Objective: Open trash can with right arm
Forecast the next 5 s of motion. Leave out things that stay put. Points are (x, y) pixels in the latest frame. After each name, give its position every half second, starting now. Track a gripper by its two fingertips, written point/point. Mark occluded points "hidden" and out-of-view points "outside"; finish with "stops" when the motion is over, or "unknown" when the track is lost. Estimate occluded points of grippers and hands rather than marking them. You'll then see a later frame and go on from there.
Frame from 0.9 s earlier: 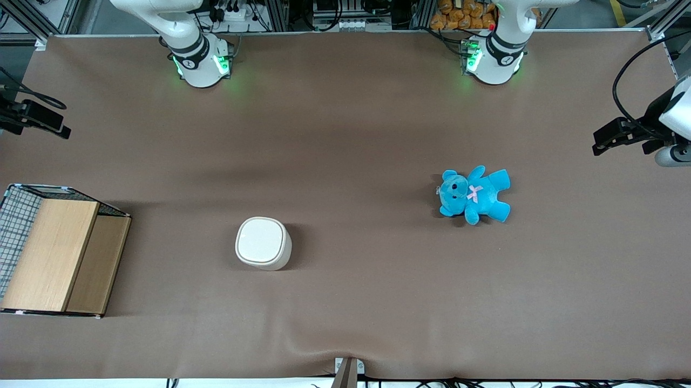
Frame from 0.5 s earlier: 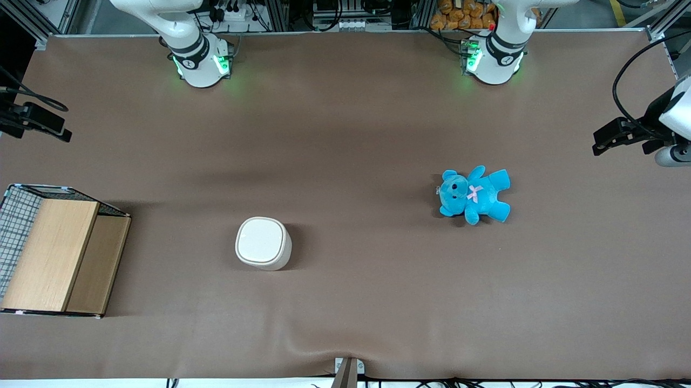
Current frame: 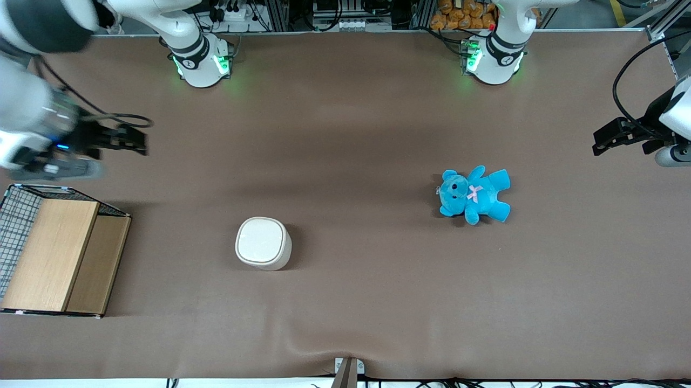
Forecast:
gripper: (102, 155)/(144, 151) (161, 168)/(199, 160) (216, 189)/(228, 186) (252, 199)/(252, 199) (260, 212)/(260, 212) (256, 221)/(256, 221) (249, 225)/(250, 225) (253, 233)/(253, 233) (251, 239)/(251, 239) (252, 241)/(252, 241) (248, 235)/(248, 235)

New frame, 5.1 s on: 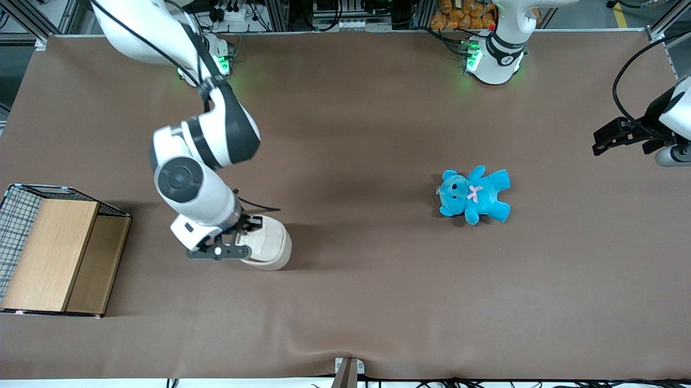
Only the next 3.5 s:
gripper: (245, 232)/(245, 232) (181, 214)/(207, 210) (87, 183)/(129, 180) (28, 126)/(74, 124) (26, 104)/(73, 106) (27, 103)/(75, 108) (33, 117)/(79, 122) (36, 121)/(81, 127)

